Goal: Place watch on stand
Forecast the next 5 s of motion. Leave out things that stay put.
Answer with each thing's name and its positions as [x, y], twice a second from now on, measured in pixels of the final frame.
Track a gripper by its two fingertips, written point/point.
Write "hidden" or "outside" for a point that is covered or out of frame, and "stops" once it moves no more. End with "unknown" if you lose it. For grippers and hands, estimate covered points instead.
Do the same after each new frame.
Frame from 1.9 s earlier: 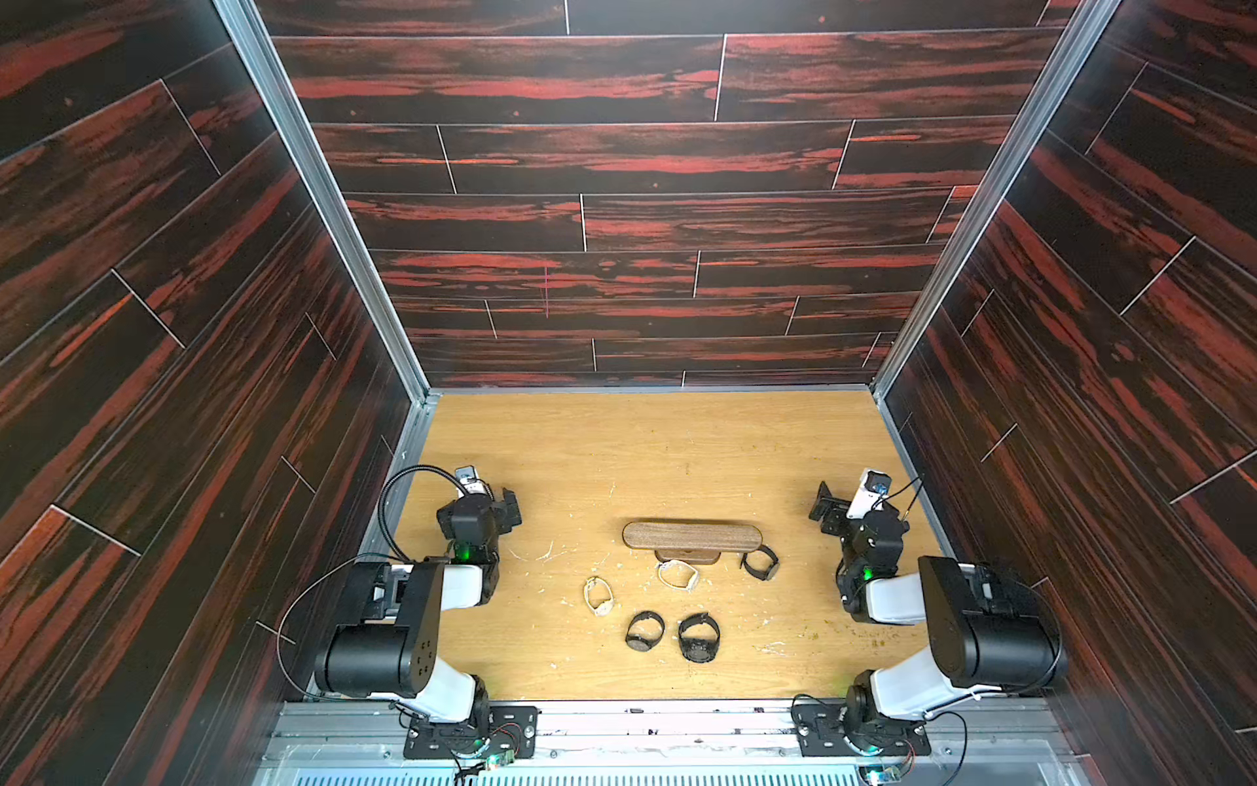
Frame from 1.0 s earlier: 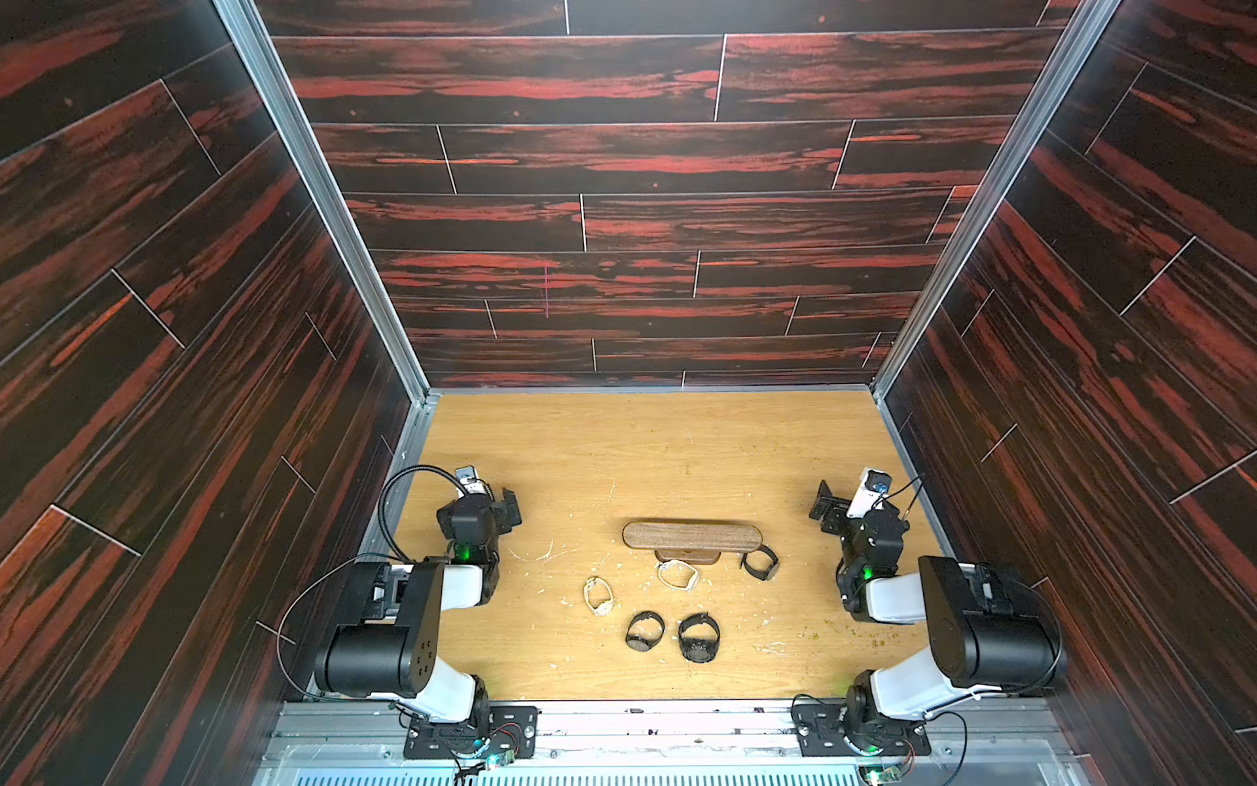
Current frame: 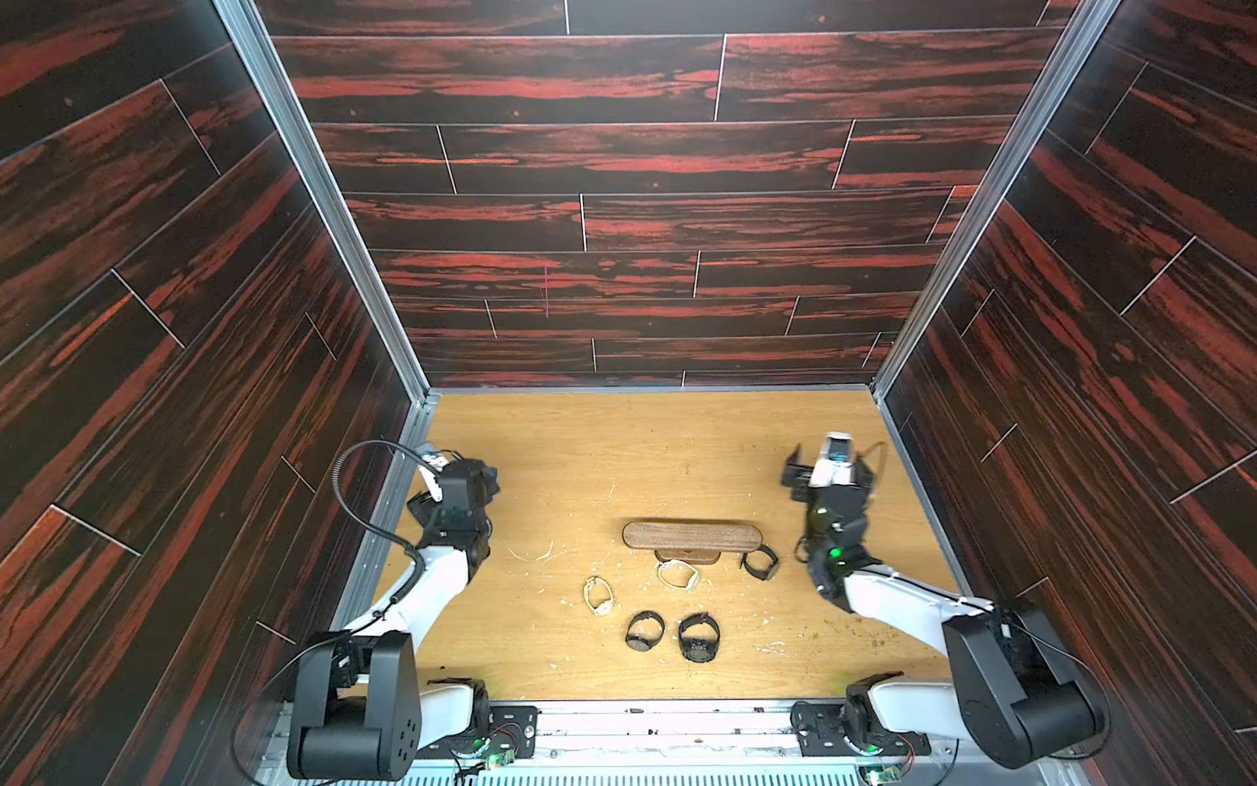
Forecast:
robot's left gripper: [422, 494]/[468, 468] [428, 500]/[468, 467] [463, 486]/[493, 463] [465, 509]/[487, 492] [468, 538]/[489, 522] [472, 555]/[492, 538] stops
robot's right gripper: [799, 447]/[853, 455] [717, 460]/[767, 450] [681, 492]/[707, 481] [643, 559]/[650, 554] [624, 585]/[630, 579] [619, 595]/[626, 589] [596, 591]/[607, 582] [585, 603]/[593, 595] [584, 607]/[591, 599] [583, 604]/[586, 601] [579, 609]/[580, 609]

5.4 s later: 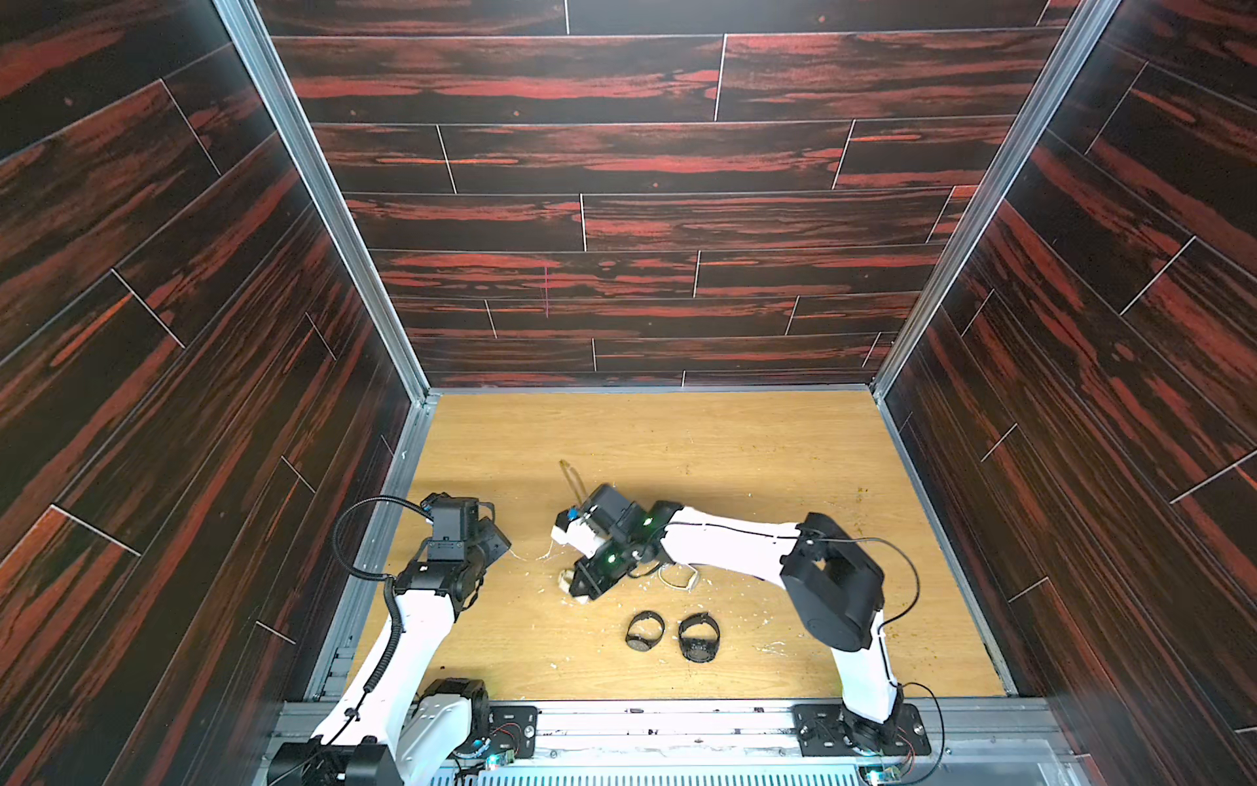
white wristwatch: [573, 586] [585, 542] [597, 499] [607, 463] [610, 462] [612, 461] [612, 461] [611, 462] [616, 466] [626, 469] [634, 460]
robot's left gripper: [475, 550]/[497, 532] [485, 525]/[513, 504] [519, 503]/[545, 488] [586, 493]/[612, 495] [604, 476]/[625, 480] [612, 472]/[624, 475] [623, 472]/[626, 473] [620, 475]/[624, 476] [624, 475]/[627, 475] [637, 476]/[640, 477] [639, 460]/[641, 460]
robot's right gripper: [573, 592]/[573, 591] [581, 540]/[581, 540] [595, 489]/[595, 489] [605, 458]/[605, 458] [609, 459]/[609, 459] [609, 457]/[610, 457] [610, 453]/[611, 453] [612, 456]/[613, 458] [618, 451]/[622, 459] [632, 452]/[637, 460] [650, 457]/[654, 464]

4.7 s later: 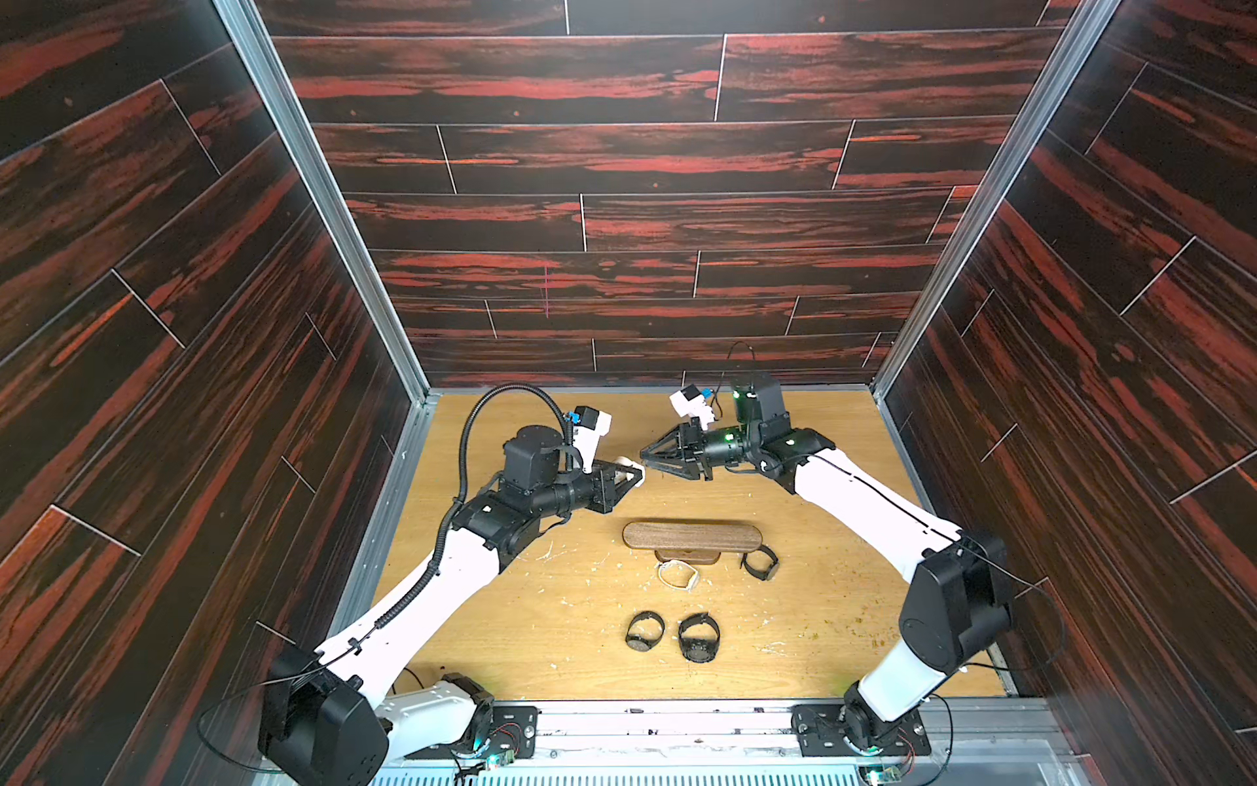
white wristwatch: [631, 470] [636, 454] [638, 452] [638, 452] [637, 452] [635, 453] [636, 453] [637, 452] [622, 473] [617, 497] [616, 514]
robot's left gripper: [637, 473]/[640, 474] [642, 456]/[644, 456] [646, 453]/[647, 453] [646, 454]/[648, 454] [645, 452]/[646, 452] [641, 451]/[645, 450] [638, 442]/[639, 442] [638, 438]/[639, 438] [620, 467]/[622, 467] [615, 492]/[616, 491] [620, 500]/[622, 499]
robot's right gripper: [642, 454]/[646, 462] [652, 456]/[655, 462] [653, 453]/[654, 456] [648, 454]/[649, 455] [645, 452]/[645, 453] [646, 450]/[646, 451] [645, 453]/[645, 453] [645, 457]/[646, 458] [664, 468]/[669, 470] [700, 490]/[713, 495] [724, 505]/[742, 510]

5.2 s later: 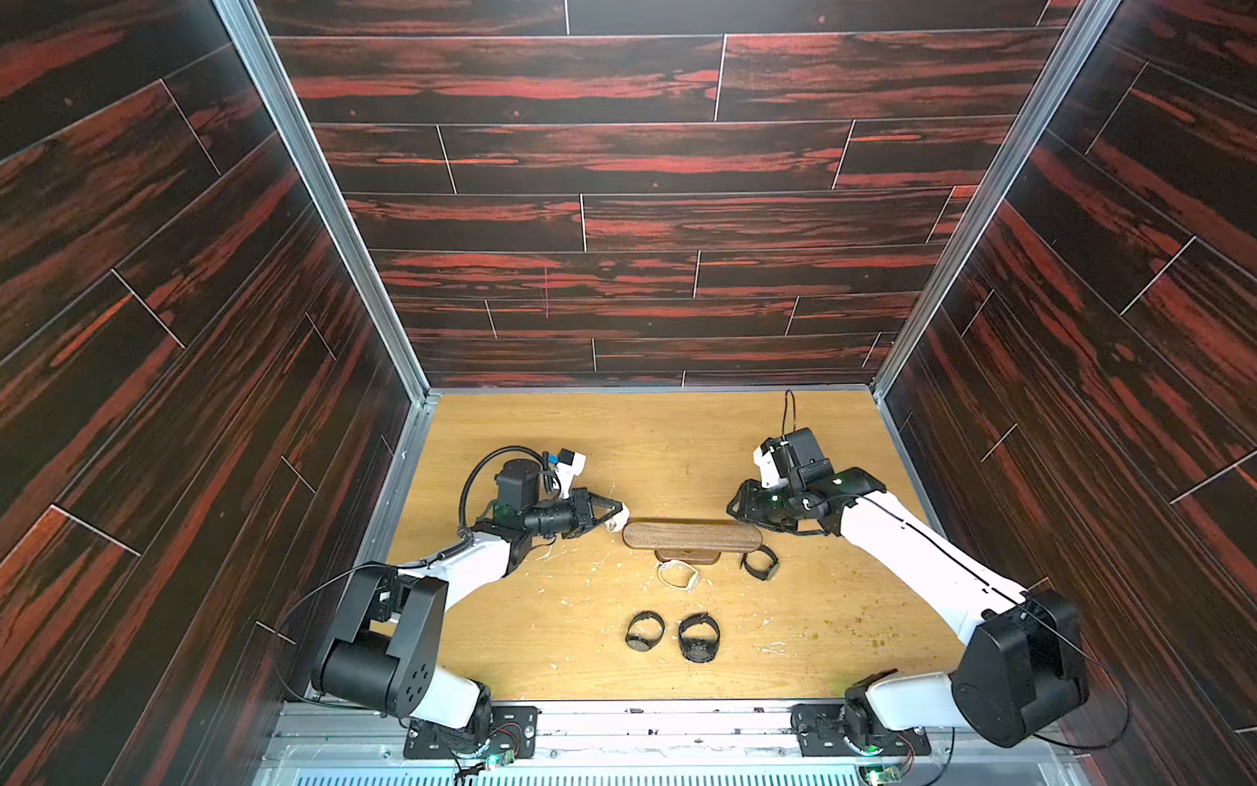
white wristwatch: [617, 519] [622, 525] [627, 531] [632, 536] [639, 536] [646, 536] [648, 534] [649, 534] [654, 533] [664, 535] [673, 536]
robot's left gripper: [619, 508]/[621, 507] [620, 515]/[622, 514] [626, 522]/[627, 521] [636, 527]/[637, 526] [644, 524]/[645, 523] [649, 526]/[650, 525] [650, 524]/[651, 523] [650, 522]/[651, 521] [654, 524]/[656, 523] [666, 526]/[667, 525] [675, 526]/[676, 525]
robot's right gripper: [729, 509]/[747, 514] [740, 519]/[755, 522] [742, 524]/[759, 528] [739, 528]/[757, 534] [733, 527]/[750, 533] [729, 524]/[745, 530] [749, 519]/[767, 526] [746, 526]/[763, 535] [731, 525]/[745, 533] stops

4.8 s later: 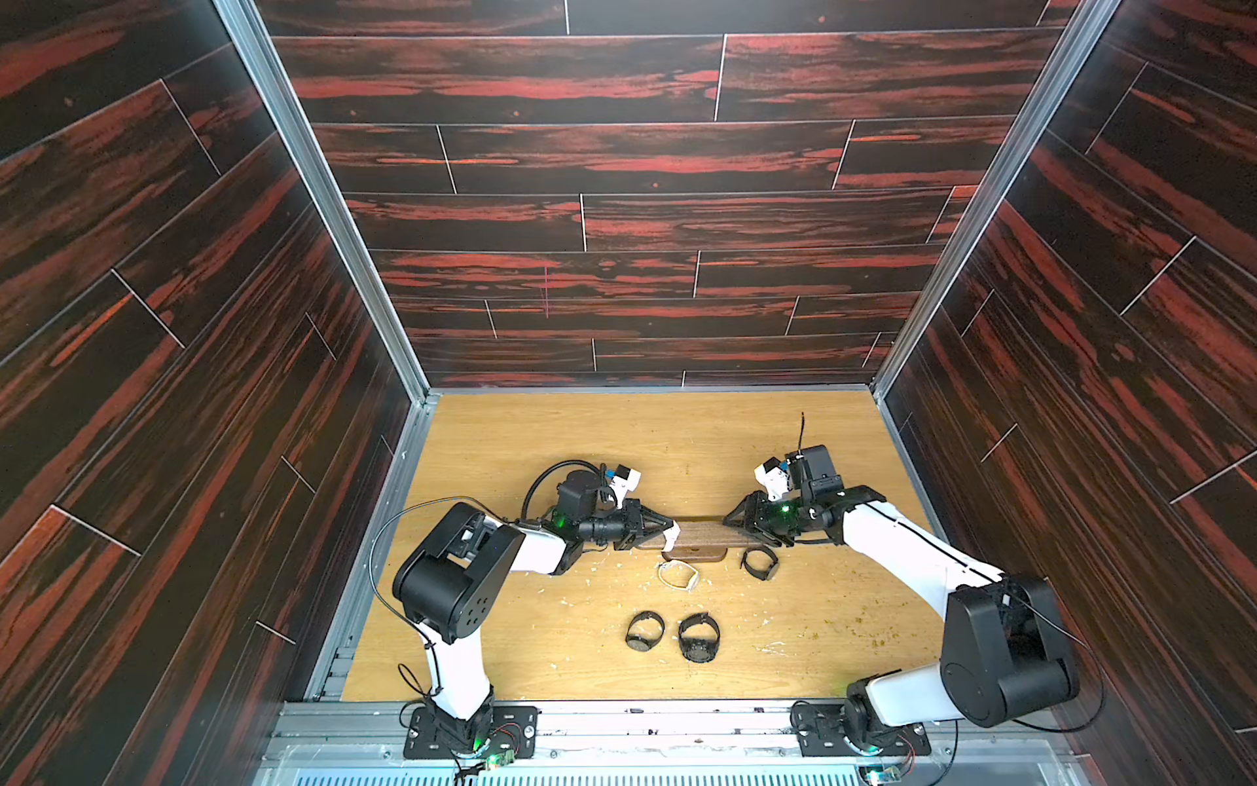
robot's right gripper: [724, 522]/[738, 530] [723, 521]/[737, 529] [723, 522]/[737, 530] [726, 524]/[741, 532] [734, 521]/[756, 531] [748, 505]/[772, 516] [748, 506]/[772, 516] [740, 508]/[762, 517] [728, 523]/[750, 532] stops

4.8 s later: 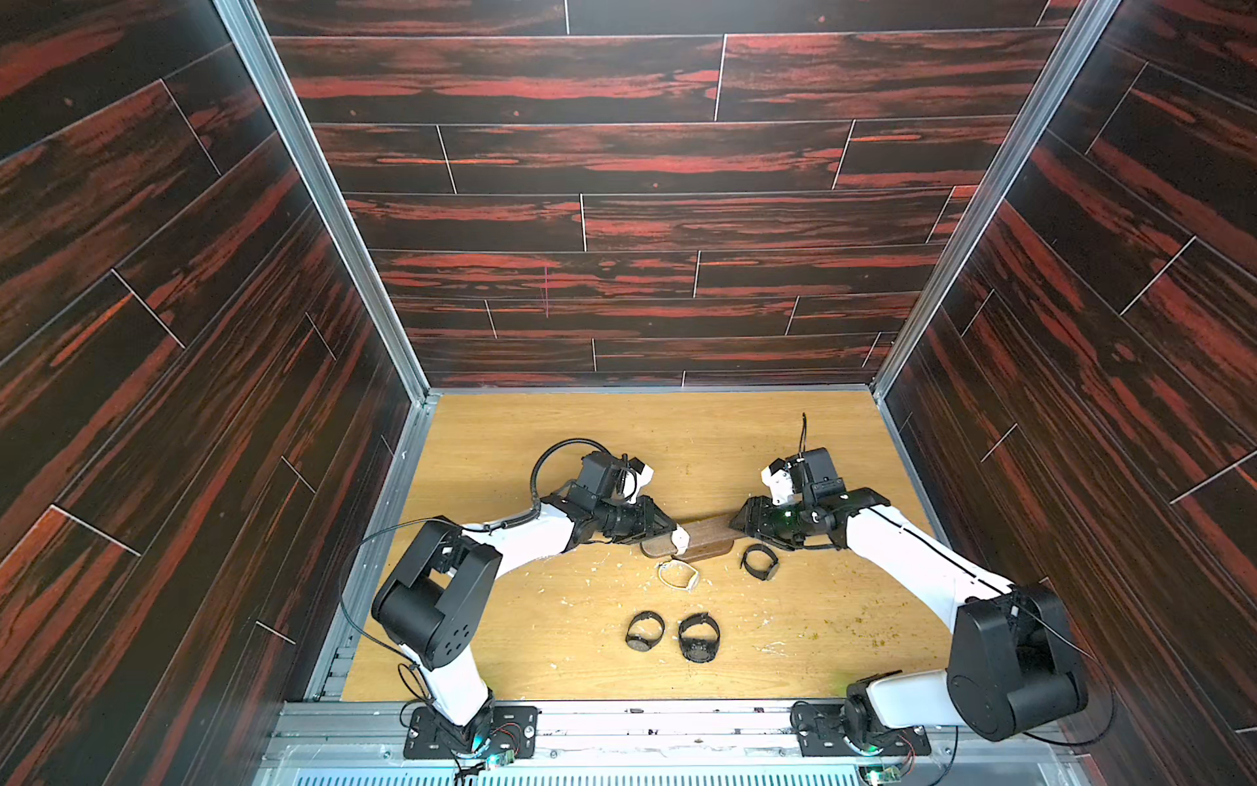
robot's right gripper: [731, 525]/[754, 534] [735, 517]/[758, 525] [740, 476]/[761, 483] [744, 496]/[765, 502] [749, 511]/[770, 518] [745, 526]/[767, 534] stops

